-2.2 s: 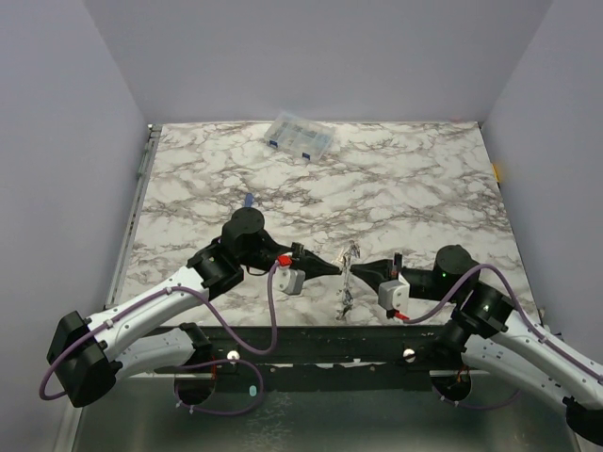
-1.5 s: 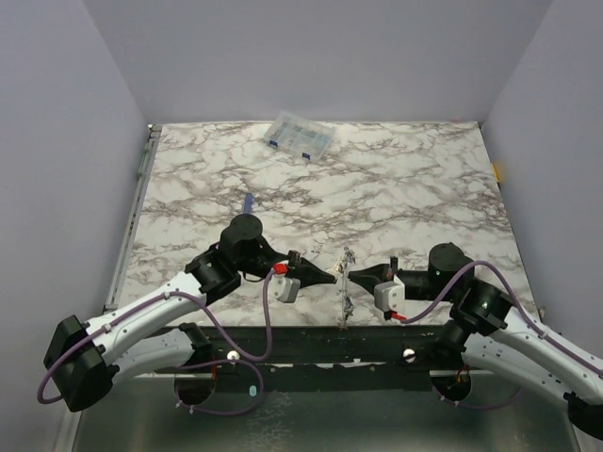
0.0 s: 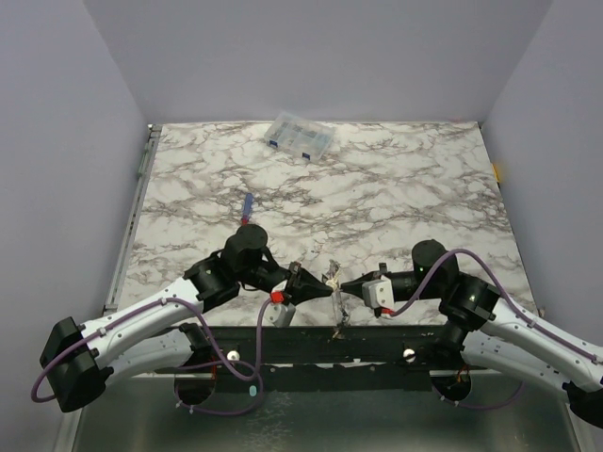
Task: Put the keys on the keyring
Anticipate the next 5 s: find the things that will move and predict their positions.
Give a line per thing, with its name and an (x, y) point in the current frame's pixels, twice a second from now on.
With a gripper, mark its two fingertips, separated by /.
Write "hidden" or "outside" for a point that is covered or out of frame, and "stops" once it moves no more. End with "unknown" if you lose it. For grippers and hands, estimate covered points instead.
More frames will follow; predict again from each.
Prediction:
large metal keyring with keys: (337, 295) (336, 295) (336, 294) (336, 293) (336, 292) (335, 288) (335, 281) (336, 279) (336, 278) (334, 274) (332, 271)
yellow-tagged key: (331, 282) (338, 333) (333, 333) (333, 333) (334, 332) (332, 327) (327, 321) (328, 319) (329, 316) (326, 313) (324, 310)
robot's left gripper: (332, 294)/(332, 294) (331, 289)/(331, 289) (331, 286)/(330, 289) (330, 277)/(327, 288) (331, 275)/(329, 287) (335, 275)/(333, 287) (337, 267)/(336, 278) (337, 265)/(337, 271) (337, 267)/(337, 267) (336, 261)/(336, 261) (335, 256)/(335, 256)
robot's right gripper: (341, 288)/(341, 287) (340, 289)/(340, 289) (340, 290)/(340, 290) (340, 288)/(340, 287) (341, 285)/(341, 284) (340, 279)/(340, 279) (339, 271)/(339, 271) (338, 269)/(338, 269) (337, 269)/(337, 268) (337, 274)/(338, 263) (342, 264)/(344, 250)

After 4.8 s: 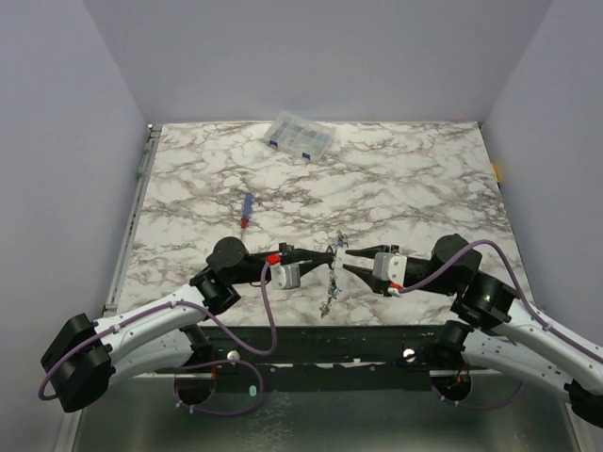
yellow-tagged key: (324, 311) (324, 308) (325, 304) (325, 301) (320, 301) (318, 299) (318, 302) (320, 308) (321, 315) stops
robot's left gripper: (335, 256)/(335, 256) (333, 254)/(333, 254) (332, 255)/(332, 255) (332, 254)/(332, 254) (331, 256)/(331, 256) (329, 248)/(331, 258) (332, 252)/(332, 255) (330, 257)/(330, 268) (330, 262)/(330, 270) (332, 267)/(332, 274) (332, 269)/(332, 269)
robot's right gripper: (342, 266)/(344, 253) (339, 261)/(341, 247) (336, 261)/(337, 250) (334, 258)/(335, 251) (333, 255)/(333, 255) (338, 251)/(339, 251) (336, 254)/(336, 254) (339, 256)/(340, 256) (336, 266)/(336, 265) (333, 269)/(333, 269) (331, 270)/(331, 270)

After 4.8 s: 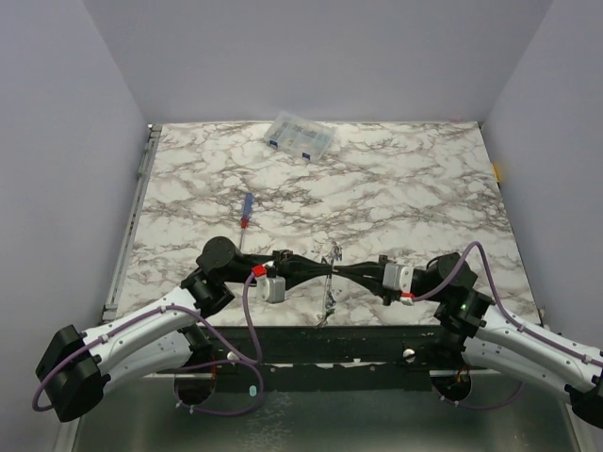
large metal keyring with keys: (330, 281) (330, 276) (329, 271) (328, 265) (327, 263) (327, 264) (329, 264) (331, 264) (332, 267) stops
yellow-tagged key: (321, 322) (318, 315) (312, 305) (320, 299) (326, 298) (323, 298) (320, 297) (319, 297) (321, 305) (327, 305) (328, 306)
robot's left gripper: (333, 270)/(333, 270) (332, 265)/(332, 265) (331, 259)/(331, 259) (328, 254)/(328, 254) (326, 252)/(326, 252) (326, 253)/(326, 253) (326, 250)/(327, 256) (323, 239)/(327, 260) (329, 245)/(331, 263) (332, 252)/(332, 265) (332, 260)/(332, 264)
robot's right gripper: (332, 270)/(332, 270) (331, 273)/(333, 265) (334, 276)/(336, 258) (332, 264)/(336, 243) (329, 262)/(331, 246) (327, 258)/(329, 250) (328, 252)/(328, 252) (336, 252)/(336, 252) (334, 256)/(335, 256) (333, 258)/(333, 258) (332, 262)/(332, 261)

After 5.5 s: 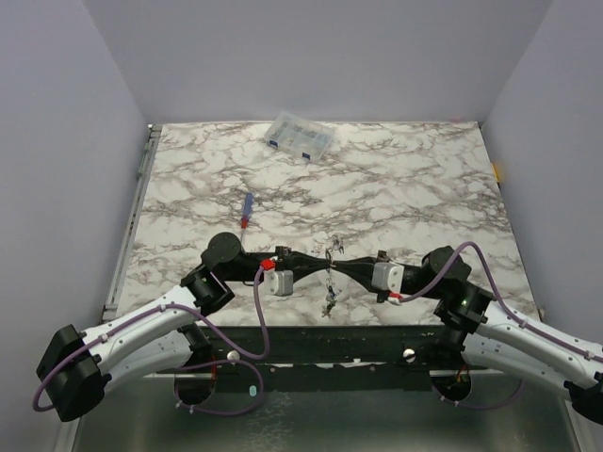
large metal keyring with keys: (331, 273) (330, 274) (329, 275) (329, 273) (328, 272) (328, 268) (326, 265) (326, 262) (326, 263) (336, 265) (332, 268)
yellow-tagged key: (326, 313) (325, 313) (324, 313) (320, 312) (309, 308) (310, 300) (317, 301) (324, 298) (315, 299) (325, 301) (315, 310)
robot's left gripper: (332, 264)/(332, 264) (331, 259)/(331, 268) (331, 265)/(331, 265) (331, 262)/(331, 262) (331, 259)/(331, 259) (328, 254)/(328, 254) (325, 252)/(325, 252) (325, 252)/(325, 252) (325, 251)/(325, 251) (326, 240)/(328, 254) (331, 254)/(332, 266)
robot's right gripper: (331, 266)/(331, 265) (330, 267)/(330, 267) (330, 267)/(330, 266) (329, 271)/(330, 263) (329, 276)/(331, 262) (331, 265)/(333, 248) (328, 261)/(331, 245) (326, 256)/(327, 247) (326, 252)/(326, 251) (339, 254)/(339, 253) (335, 256)/(335, 256)

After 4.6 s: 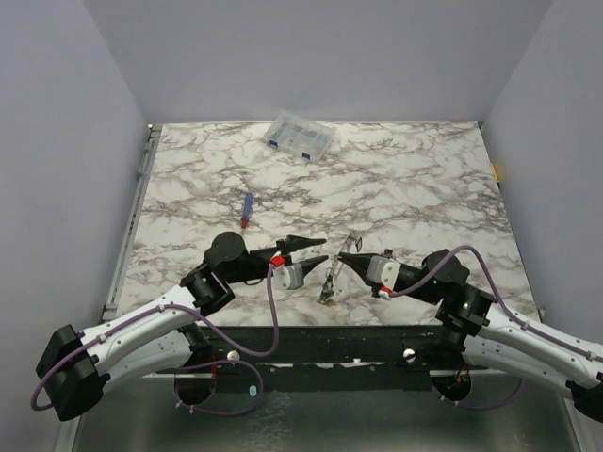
large metal keyring with keys: (338, 266) (332, 269) (331, 270) (330, 271) (330, 271) (324, 274) (322, 265) (321, 260) stops
yellow-tagged key: (327, 301) (315, 310) (312, 312) (316, 311) (331, 308) (312, 302) (311, 297) (320, 295) (331, 294) stops
robot's left gripper: (327, 242)/(329, 256) (332, 255)/(332, 267) (332, 258)/(332, 264) (332, 260)/(332, 262) (331, 261)/(331, 261) (331, 257)/(331, 257) (326, 250)/(326, 250) (322, 242)/(322, 242) stops
robot's right gripper: (338, 255)/(338, 255) (335, 256)/(335, 256) (333, 259)/(333, 258) (331, 262)/(331, 262) (329, 268)/(331, 258) (331, 269)/(334, 251) (331, 260)/(335, 244) (321, 247)/(328, 234) (319, 246)/(327, 233) (325, 256)/(334, 235) (322, 256)/(329, 238)

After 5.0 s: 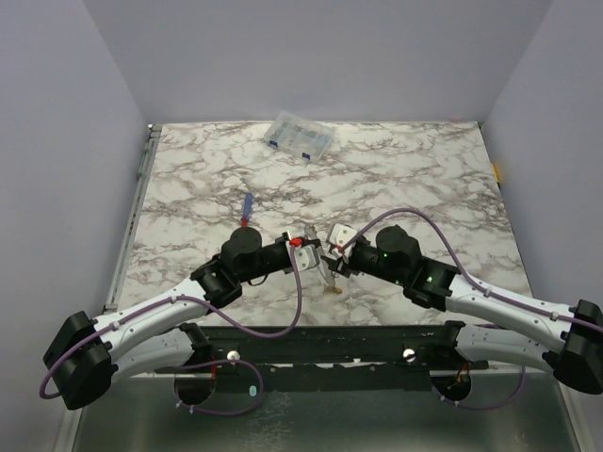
large metal keyring with keys: (318, 257) (315, 261) (299, 249) stops
yellow-tagged key: (334, 290) (345, 284) (325, 257) stops
robot's left gripper: (321, 242)/(321, 242) (321, 242)/(321, 242) (320, 238)/(320, 239) (297, 211)/(306, 217) (266, 224)/(282, 227) (265, 235)/(287, 241) (271, 238)/(288, 243) (271, 240)/(287, 245) (270, 239)/(288, 244) (272, 239)/(284, 243) (277, 239)/(281, 240)
robot's right gripper: (322, 256)/(329, 238) (323, 244)/(327, 233) (322, 250)/(327, 236) (331, 250)/(342, 235) (338, 253)/(352, 241) (341, 260)/(355, 249) (344, 259)/(359, 249) stops

